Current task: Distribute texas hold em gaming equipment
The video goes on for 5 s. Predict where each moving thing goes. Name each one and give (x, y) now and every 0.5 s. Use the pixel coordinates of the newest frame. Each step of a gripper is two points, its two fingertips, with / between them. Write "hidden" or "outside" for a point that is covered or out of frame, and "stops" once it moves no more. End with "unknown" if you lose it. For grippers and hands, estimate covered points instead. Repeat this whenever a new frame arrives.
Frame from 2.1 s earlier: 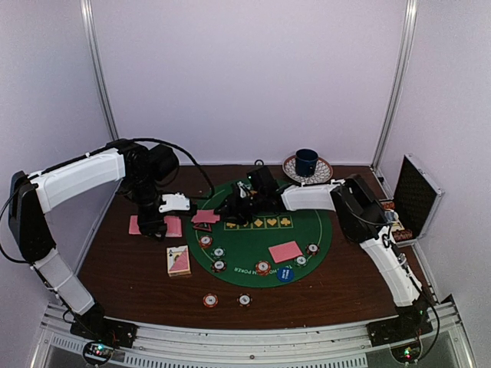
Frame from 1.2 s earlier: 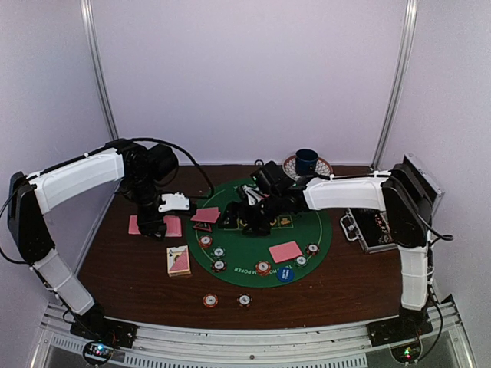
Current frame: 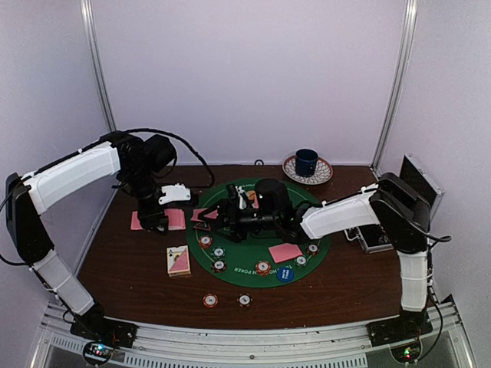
red-backed playing card: (158, 219) (159, 217) (159, 217) (159, 217) (157, 218) (159, 219) (160, 220) (164, 220) (168, 221) (175, 220) (191, 216)
robot's right gripper: (198, 218)/(210, 231) (185, 209)/(193, 225) (171, 213)/(179, 231) (156, 214)/(163, 233) (154, 218)/(162, 235) (164, 217)/(172, 231) (169, 219)/(176, 232) (176, 218)/(182, 230) (179, 218)/(180, 225) (186, 222)/(186, 223) (204, 217)/(204, 217)

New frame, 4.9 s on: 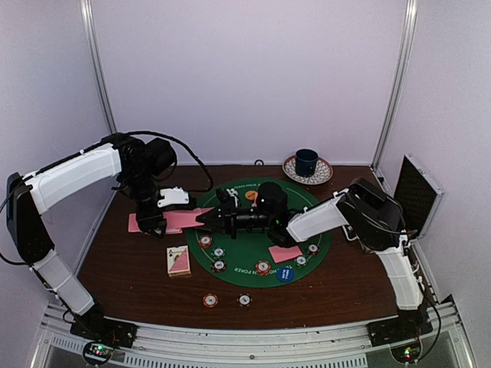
red-backed playing card: (184, 219) (237, 196) (252, 197) (257, 204) (262, 209) (262, 209) hidden (262, 209) stops
red-backed playing card: (155, 222) (154, 222) (154, 222) (154, 222) (154, 222) (155, 221) (158, 218) (159, 217) (159, 217) (159, 218) (164, 217)
robot's right gripper: (199, 219)/(199, 219) (248, 195)/(248, 196) (267, 188)/(267, 188) (272, 193)/(279, 196) (266, 183)/(276, 188) (212, 212)/(224, 222) (185, 216)/(195, 232) (173, 213)/(183, 232) (158, 211)/(165, 231) (165, 215)/(172, 230) (175, 214)/(180, 225)

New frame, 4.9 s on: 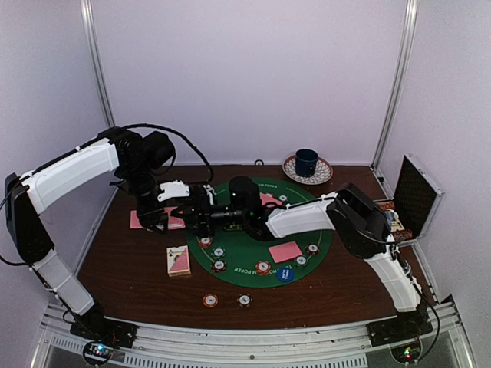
red-backed playing card: (163, 217) (169, 216) (170, 217) (171, 216) (205, 219) (240, 224) (271, 241) (277, 250) (282, 258) (285, 261) (285, 261)
robot's right gripper: (174, 214)/(179, 225) (180, 212)/(185, 225) (182, 216)/(183, 222) (185, 216)/(185, 217) (194, 217)/(194, 217) (252, 226)/(252, 226) (289, 241)/(289, 241) (299, 247)/(305, 250) (294, 226)/(302, 227) (275, 229)/(281, 229) (265, 217)/(271, 217)

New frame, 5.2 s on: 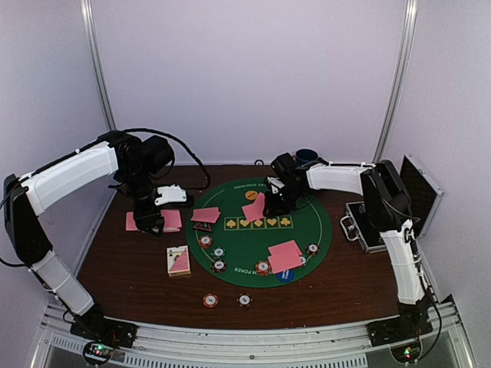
red-backed playing card: (257, 209) (251, 209) (251, 209) (251, 209) hidden (251, 204) stops
robot's right gripper: (265, 215)/(271, 215) (260, 209)/(265, 209) (258, 204)/(263, 204) (257, 201)/(262, 202) (242, 226)/(246, 226) (252, 219)/(252, 219) (258, 208)/(259, 208) (253, 196)/(260, 195) (249, 211)/(275, 212) (226, 233)/(245, 248) (193, 202)/(204, 223)

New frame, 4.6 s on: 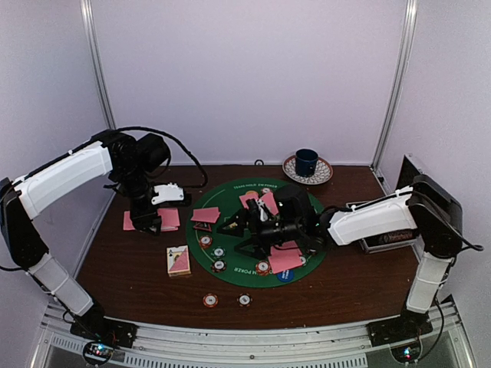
red-backed court card: (153, 219) (152, 219) (152, 218) (156, 214) (158, 212) (159, 212) (158, 213) (158, 213) (162, 213) (166, 212) (176, 211)
robot's right gripper: (218, 230)/(233, 249) (187, 203)/(198, 223) (198, 209)/(207, 228) (199, 202)/(205, 223) (182, 205)/(188, 226) (166, 205)/(172, 226) (153, 207)/(160, 228) (155, 210)/(163, 228) (163, 209)/(170, 226) (170, 207)/(176, 223) (177, 207)/(182, 221)

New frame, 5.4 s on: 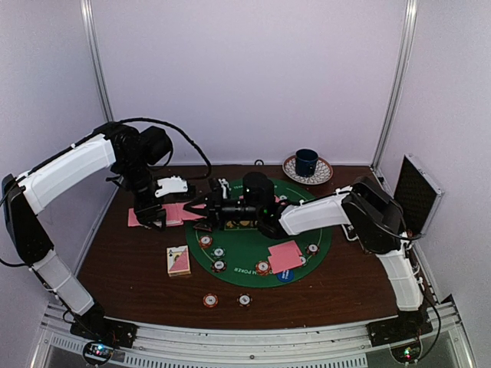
red-backed court card: (191, 211) (199, 213) (220, 205) hidden hidden hidden hidden hidden hidden (246, 233) (246, 233)
robot's right gripper: (186, 208)/(187, 212) (192, 209)/(193, 212) (215, 208)/(215, 208) (252, 203)/(252, 203) (251, 201)/(251, 201) (245, 213)/(245, 213) (238, 225)/(243, 209) (240, 234)/(247, 213) (234, 241)/(247, 214) (259, 194)/(282, 190) (248, 225)/(267, 232)

